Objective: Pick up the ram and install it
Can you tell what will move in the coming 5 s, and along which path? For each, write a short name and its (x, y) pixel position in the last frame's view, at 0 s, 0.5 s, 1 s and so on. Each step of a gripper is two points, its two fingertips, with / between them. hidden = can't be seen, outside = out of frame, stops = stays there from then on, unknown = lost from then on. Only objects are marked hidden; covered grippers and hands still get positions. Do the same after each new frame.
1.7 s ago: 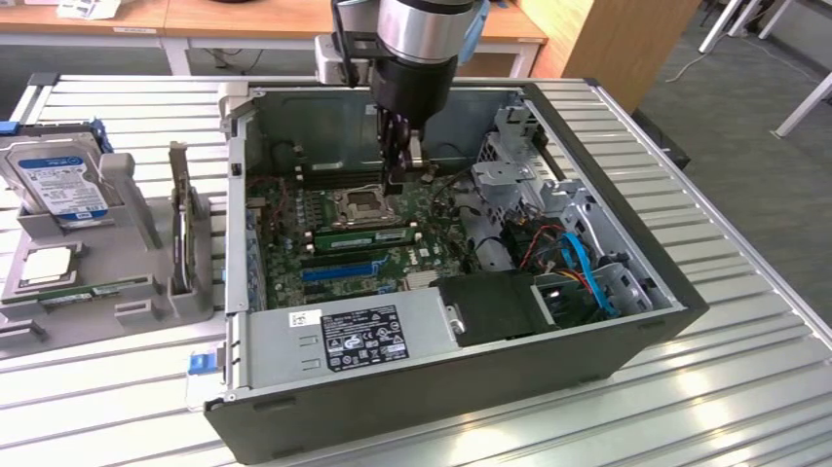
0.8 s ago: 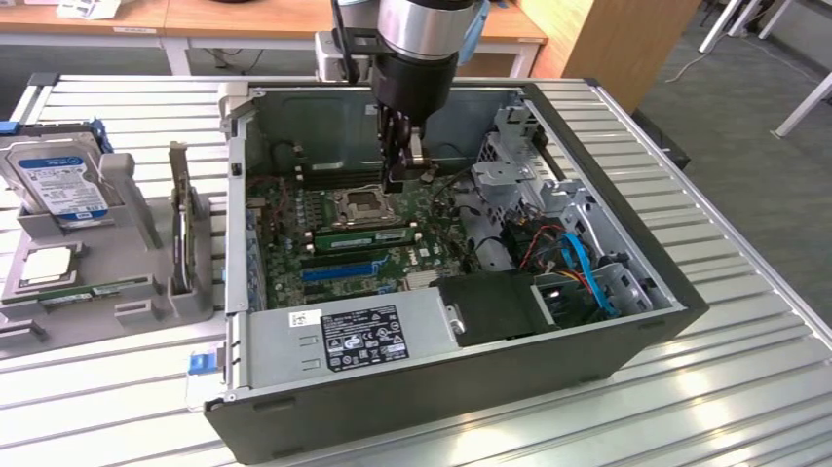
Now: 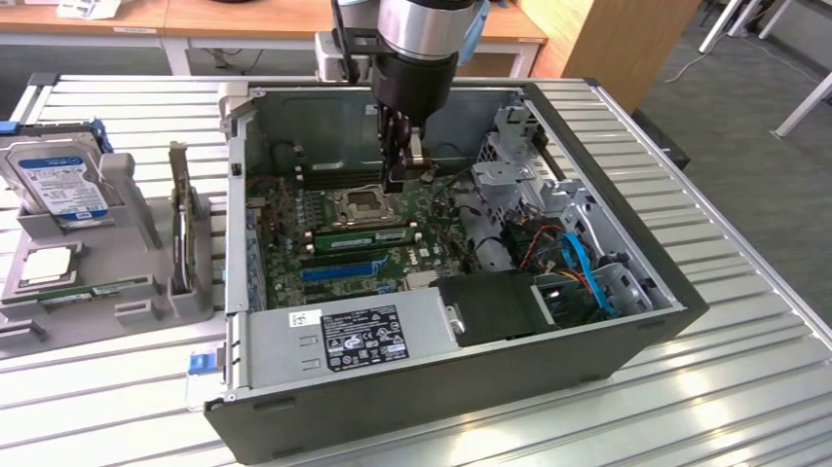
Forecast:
gripper: (388, 182)/(391, 191) (389, 184)/(390, 188) (390, 186)/(390, 186) (390, 186)/(390, 186) (391, 186)/(391, 186) (400, 185)/(400, 186) (410, 185)/(410, 185) (420, 184)/(420, 184) stops

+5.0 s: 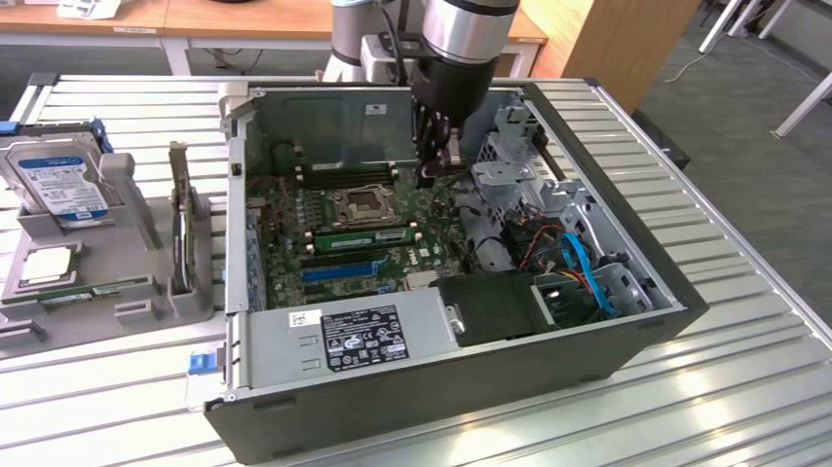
gripper: (421, 185)/(421, 185) (420, 190)/(420, 190) (419, 195)/(419, 196) (418, 201)/(418, 201) (417, 205)/(417, 205) (416, 209)/(416, 209) (415, 212)/(416, 212) (415, 215)/(415, 215) stops

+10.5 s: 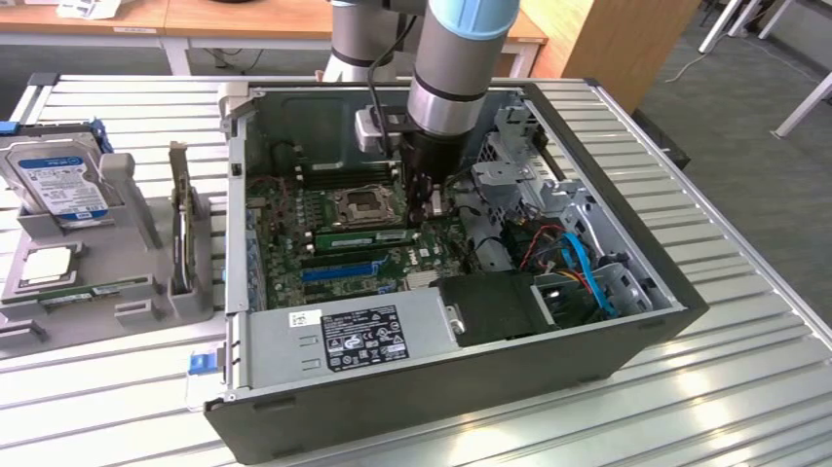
gripper: (410, 226)/(410, 226) (412, 217)/(412, 217) (413, 214)/(413, 214) (411, 214)/(412, 214) (402, 215)/(402, 215) (392, 215)/(392, 215) (383, 216)/(383, 216) (374, 217)/(374, 217) (366, 217)/(366, 218) (358, 218)/(358, 218) (352, 219)/(352, 219)

